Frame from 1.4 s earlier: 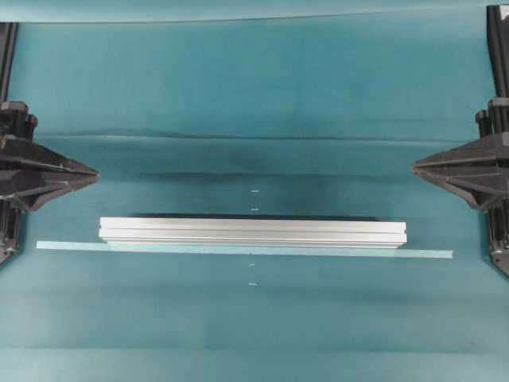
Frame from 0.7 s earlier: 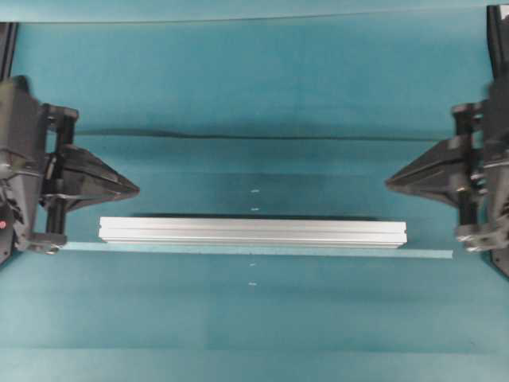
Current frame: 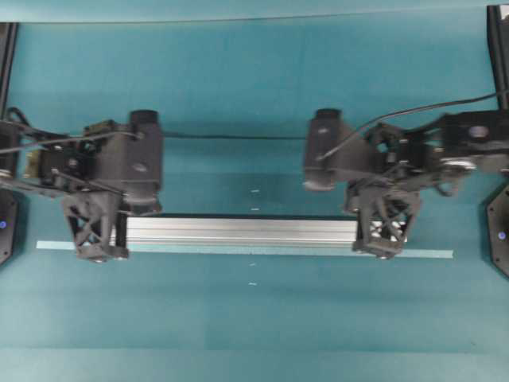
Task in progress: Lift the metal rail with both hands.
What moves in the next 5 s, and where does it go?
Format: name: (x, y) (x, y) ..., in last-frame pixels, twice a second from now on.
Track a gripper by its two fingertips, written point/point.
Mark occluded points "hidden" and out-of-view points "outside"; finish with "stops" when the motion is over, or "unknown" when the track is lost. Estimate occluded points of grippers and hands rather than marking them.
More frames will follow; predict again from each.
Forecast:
silver metal rail: (253, 232) (253, 232) (253, 232) (253, 232) (253, 232) (253, 232) (253, 233) (253, 230) (254, 216) (256, 201) (261, 182)
robot's left gripper: (176, 212)/(176, 212) (184, 204)/(182, 236) (179, 199)/(174, 254) (185, 209)/(180, 260) (188, 213)/(183, 262) (185, 215)/(181, 262) (186, 232)/(184, 247) (182, 232)/(180, 248) (176, 211)/(174, 229) (167, 192)/(165, 213) (152, 167)/(150, 190)
robot's right gripper: (340, 216)/(340, 215) (335, 236)/(336, 202) (342, 252)/(338, 201) (347, 257)/(343, 208) (348, 260)/(345, 214) (346, 261)/(344, 215) (345, 252)/(345, 235) (346, 250)/(346, 233) (362, 238)/(363, 218) (375, 226)/(377, 203) (394, 213)/(396, 187)

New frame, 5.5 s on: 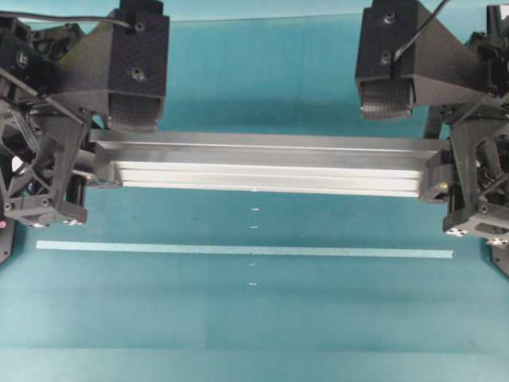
silver metal rail: (265, 164) (265, 165) (265, 180) (262, 207) (258, 220) (255, 229) (254, 231) stops
robot's left gripper: (151, 153)/(150, 178) (151, 152)/(150, 176) (161, 172)/(161, 194) (166, 199)/(165, 218) (165, 214)/(164, 231) (172, 221)/(172, 237) (172, 223)/(171, 239) (173, 225)/(172, 241) (172, 230)/(172, 245) (179, 230)/(178, 246) (181, 228)/(180, 249)
robot's right gripper: (404, 202)/(406, 174) (402, 198)/(405, 170) (393, 212)/(397, 188) (367, 231)/(370, 211) (352, 245)/(354, 226) (349, 248)/(351, 230) (347, 249)/(349, 231) (347, 251)/(349, 233) (344, 251)/(346, 234) stops

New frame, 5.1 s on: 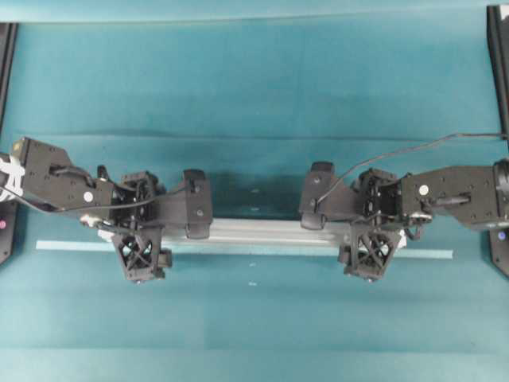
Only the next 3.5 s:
robot's left gripper: (179, 220)/(180, 260) (181, 216)/(182, 265) (184, 202)/(184, 255) (170, 192)/(169, 249) (142, 178)/(138, 238) (112, 154)/(105, 219) (117, 148)/(109, 215) (118, 149)/(110, 216)
robot's right gripper: (340, 260)/(346, 219) (329, 261)/(336, 215) (317, 238)/(325, 188) (330, 229)/(337, 176) (371, 220)/(375, 164) (406, 207)/(407, 149) stops

